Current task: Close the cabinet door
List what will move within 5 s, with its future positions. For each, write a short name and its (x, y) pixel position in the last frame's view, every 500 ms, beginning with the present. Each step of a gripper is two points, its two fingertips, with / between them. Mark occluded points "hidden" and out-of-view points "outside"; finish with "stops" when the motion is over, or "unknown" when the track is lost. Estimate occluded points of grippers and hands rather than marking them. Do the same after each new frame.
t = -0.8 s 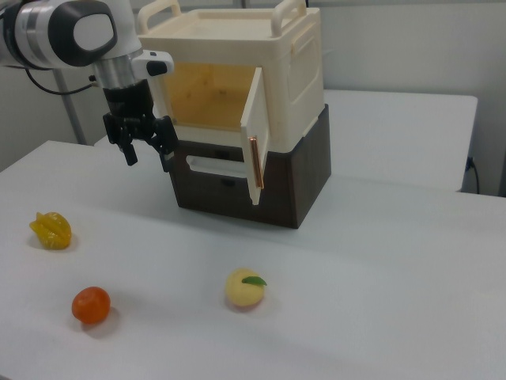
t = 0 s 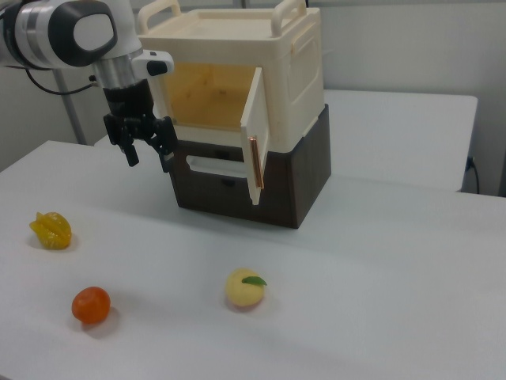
cream cabinet door with copper handle: (255, 131) (255, 131) (255, 131) (255, 131) (255, 131) (255, 131) (241, 131) (224, 128) (216, 107) (214, 101) (214, 101)
gripper: (176, 172)/(145, 167) (164, 175)/(160, 174) (163, 171)/(163, 171) (173, 117)/(173, 117) (223, 67)/(222, 67) (276, 83)/(276, 83) (282, 107)/(281, 107) (228, 91)/(228, 91) (203, 88)/(202, 88) (195, 107)/(195, 107) (158, 152)/(158, 152)

